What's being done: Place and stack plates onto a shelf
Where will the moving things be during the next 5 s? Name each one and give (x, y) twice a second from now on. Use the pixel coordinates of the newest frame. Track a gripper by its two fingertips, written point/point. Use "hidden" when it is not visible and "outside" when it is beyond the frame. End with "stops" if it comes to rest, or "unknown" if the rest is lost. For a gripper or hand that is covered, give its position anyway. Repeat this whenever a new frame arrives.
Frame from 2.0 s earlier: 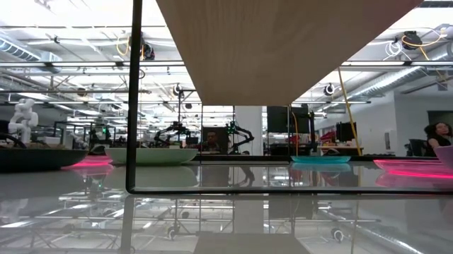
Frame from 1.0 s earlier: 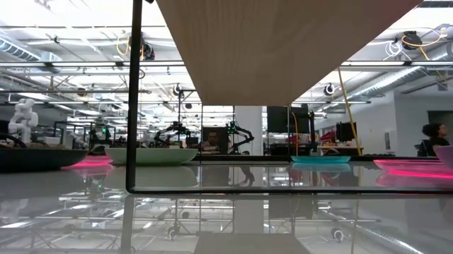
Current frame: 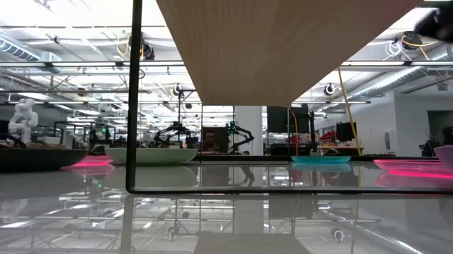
purple plate: (447, 156) (447, 156) (447, 156) (448, 148) hidden (447, 97) (442, 56) (436, 3) hidden hidden hidden
translucent pink plate: (418, 167) (418, 167) (418, 167) (439, 148) (435, 163) (433, 167) stops
robot's right gripper: outside outside outside outside outside outside outside (392, 12)/(392, 12) outside (280, 16)/(280, 16) (266, 44)/(266, 44)

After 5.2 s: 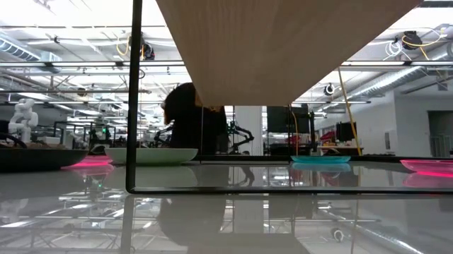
robot's left gripper: outside outside outside outside outside outside (141, 38)/(137, 35) (117, 92)/(118, 94) (77, 138)/(80, 141) (102, 140)/(106, 142) (98, 144)/(104, 148)
robot's right gripper: (265, 54)/(265, 54) (270, 64)/(270, 64) (270, 64)/(270, 65) (270, 65)/(271, 66) (266, 36)/(268, 41) (286, 9)/(285, 16) outside outside outside outside outside

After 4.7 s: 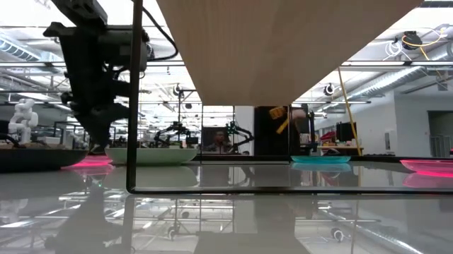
translucent pink plate: (84, 161) (84, 161) (83, 161) (82, 161) (80, 157) (77, 153) (98, 133) (114, 111) (140, 56) (163, 6) hidden
light green plate: (151, 156) (152, 156) (152, 156) (153, 156) (153, 156) (154, 156) (166, 156) stops
robot's left gripper: (101, 144)/(104, 147) (95, 144)/(102, 150) (94, 154)/(100, 161) (94, 159)/(98, 164) (98, 161)/(98, 161) (94, 155)/(94, 155) (111, 133)/(111, 134) (119, 110)/(119, 110) (142, 44)/(142, 44) outside outside

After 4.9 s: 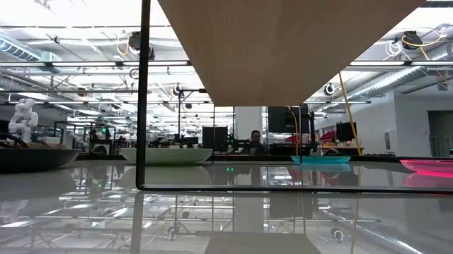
robot's right gripper: outside outside outside outside outside (371, 9)/(364, 17) (421, 76)/(414, 82) (431, 102)/(424, 107) (431, 102)/(425, 107) (435, 102)/(429, 108) (428, 102)/(423, 107)

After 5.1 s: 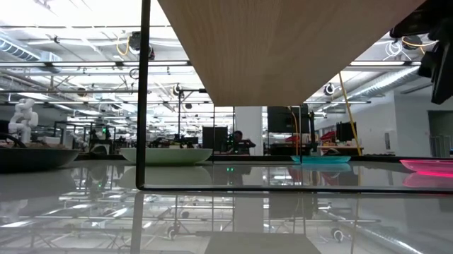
translucent pink plate: (433, 167) (433, 167) (433, 167) (433, 167) (433, 167) (434, 167) (437, 166) (436, 158) (423, 117) (399, 66) (388, 45)
robot's left gripper: outside outside outside outside outside outside outside outside outside outside (190, 19)/(190, 15)
robot's right gripper: (431, 100)/(426, 106) (438, 95)/(433, 102) (434, 108)/(432, 115) outside outside outside outside outside (436, 100)/(436, 100) (385, 37)/(385, 37) (362, 17)/(362, 17)

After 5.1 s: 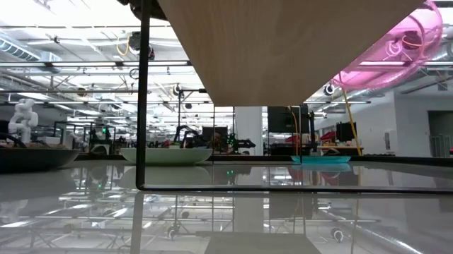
translucent pink plate: (386, 42) (372, 30) hidden hidden hidden hidden hidden hidden hidden hidden hidden
robot's left gripper: (187, 22)/(187, 17) (180, 24)/(180, 19) (181, 22)/(181, 17) (181, 21)/(181, 16) (181, 21)/(181, 16) (181, 21)/(181, 15) (181, 17)/(179, 9) (180, 18)/(178, 11) stops
robot's right gripper: (358, 10)/(358, 10) outside outside outside outside outside outside (321, 7)/(320, 13) (284, 32)/(284, 33) (287, 43)/(287, 43) (295, 37)/(295, 37)

